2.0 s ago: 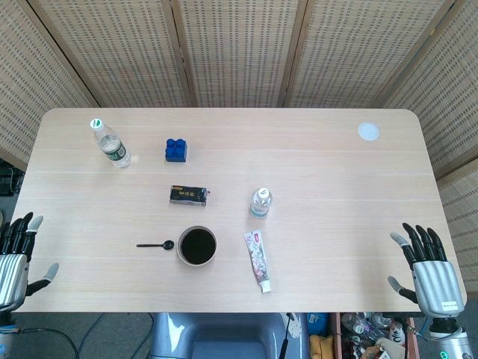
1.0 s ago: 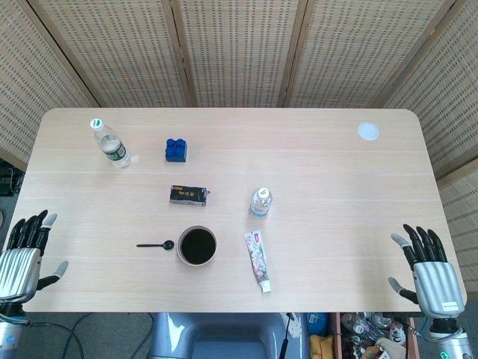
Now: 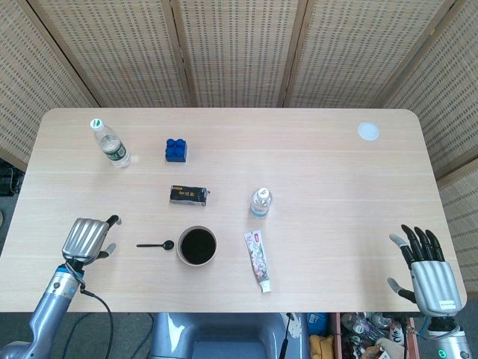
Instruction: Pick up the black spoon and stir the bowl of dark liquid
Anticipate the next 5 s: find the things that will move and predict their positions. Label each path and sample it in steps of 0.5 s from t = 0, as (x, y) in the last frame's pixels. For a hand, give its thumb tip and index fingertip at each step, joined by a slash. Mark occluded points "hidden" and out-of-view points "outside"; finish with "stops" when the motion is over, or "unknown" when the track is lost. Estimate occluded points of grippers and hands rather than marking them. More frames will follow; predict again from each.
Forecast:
black spoon: (156, 245) (156, 245) (156, 245) (156, 245) (156, 246) (156, 247) (154, 248) (150, 244) (147, 228) (170, 226) (185, 240)
left robot hand: (114, 245)/(120, 222) (124, 245)/(129, 229) (133, 246)/(137, 235) (141, 248)/(143, 239) (143, 249)/(146, 241) (144, 249)/(146, 242) (142, 248)/(144, 242) (137, 244)/(140, 238) (132, 226)/(135, 220) (159, 220)/(164, 215) (185, 237)/(191, 232)
right robot hand: (388, 280)/(391, 235) (390, 280)/(392, 235) (392, 281)/(394, 236) (394, 282)/(397, 238) (397, 283)/(400, 239) (399, 284)/(402, 240) stops

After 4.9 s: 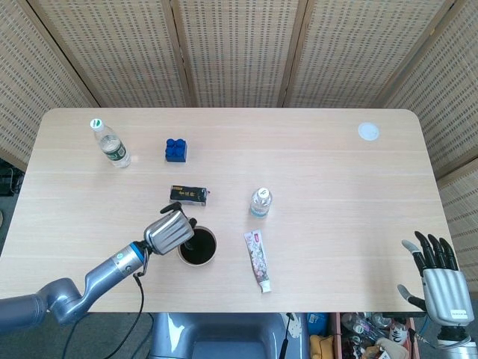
left robot hand: (183, 236)/(189, 230) (194, 242)/(200, 237) (201, 238)/(207, 234) (200, 233)/(206, 229) (202, 244)/(208, 239) (209, 236)/(214, 232) (200, 239)/(206, 235) (210, 245)/(215, 240) (208, 233)/(213, 228) (196, 233)/(202, 228) (192, 235)/(198, 231)
right robot hand: (399, 286)/(403, 242) (403, 288)/(408, 243) (406, 289)/(412, 244) (408, 289)/(414, 245) (409, 289)/(415, 245) (412, 292)/(419, 247) (410, 290)/(417, 245) (412, 292)/(419, 247) (413, 292)/(420, 248) (410, 290)/(416, 245) (409, 290)/(415, 245)

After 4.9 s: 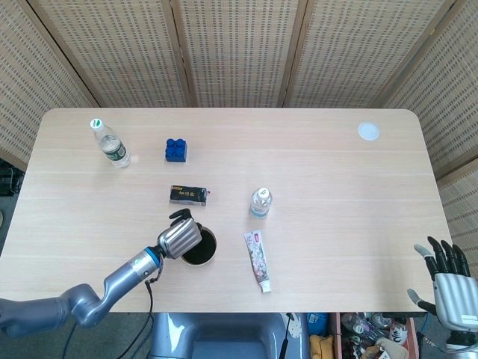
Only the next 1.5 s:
left robot hand: (192, 236)/(198, 231) (190, 235)/(196, 230) (188, 233)/(194, 229) (165, 221)/(173, 207)

